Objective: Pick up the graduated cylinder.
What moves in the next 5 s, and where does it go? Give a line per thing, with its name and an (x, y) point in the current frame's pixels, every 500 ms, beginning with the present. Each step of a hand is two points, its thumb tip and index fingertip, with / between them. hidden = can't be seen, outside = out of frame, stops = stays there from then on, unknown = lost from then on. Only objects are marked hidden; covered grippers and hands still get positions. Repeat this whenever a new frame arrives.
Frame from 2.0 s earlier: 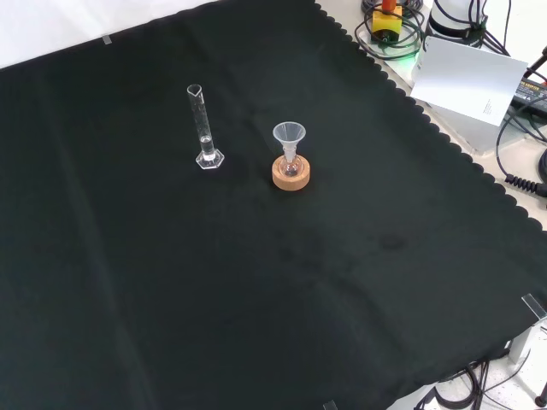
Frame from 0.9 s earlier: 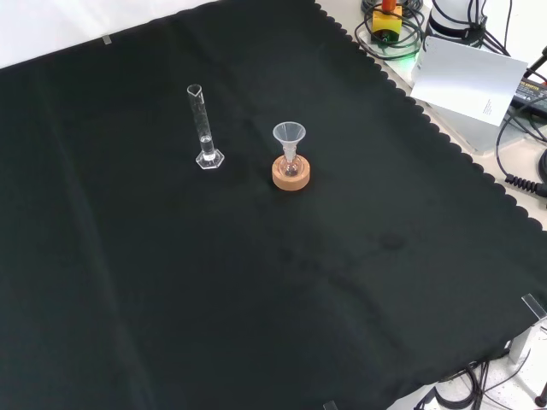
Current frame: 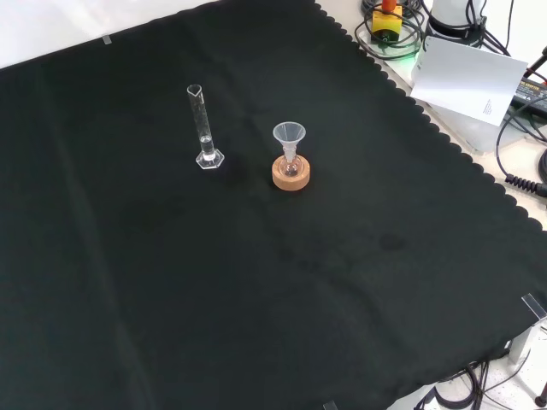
white and black robot hand: outside (206, 35)/(151, 21) (196, 8)/(142, 0) (195, 16)/(141, 1) (206, 50)/(150, 35) (218, 76)/(161, 64) (220, 92)/(163, 83) (221, 108)/(166, 101) (224, 116)/(171, 110) (222, 122)/(173, 115) (221, 124)/(173, 118)

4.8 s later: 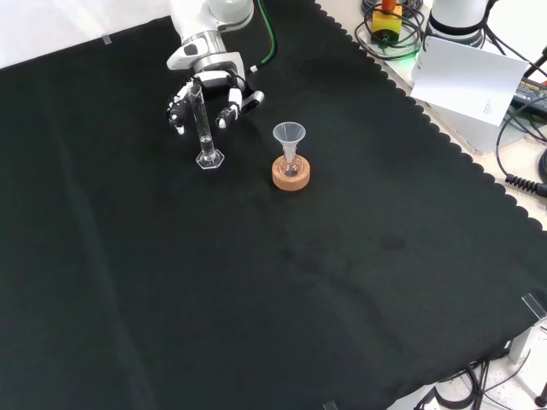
clear graduated cylinder: (203, 127) (203, 127) (203, 127) (203, 127) (203, 127) (203, 127) (202, 127) (201, 127) (201, 124) (205, 113) (210, 102)
white and black robot hand: (221, 124)/(173, 118) (221, 125)/(173, 119) (221, 125)/(174, 120) (220, 126)/(176, 122) (220, 126)/(178, 124) (219, 128)/(179, 126) (215, 130)/(184, 130) (211, 133)/(187, 134) (210, 132)/(187, 134) (213, 120)/(191, 123) (219, 108)/(197, 111)

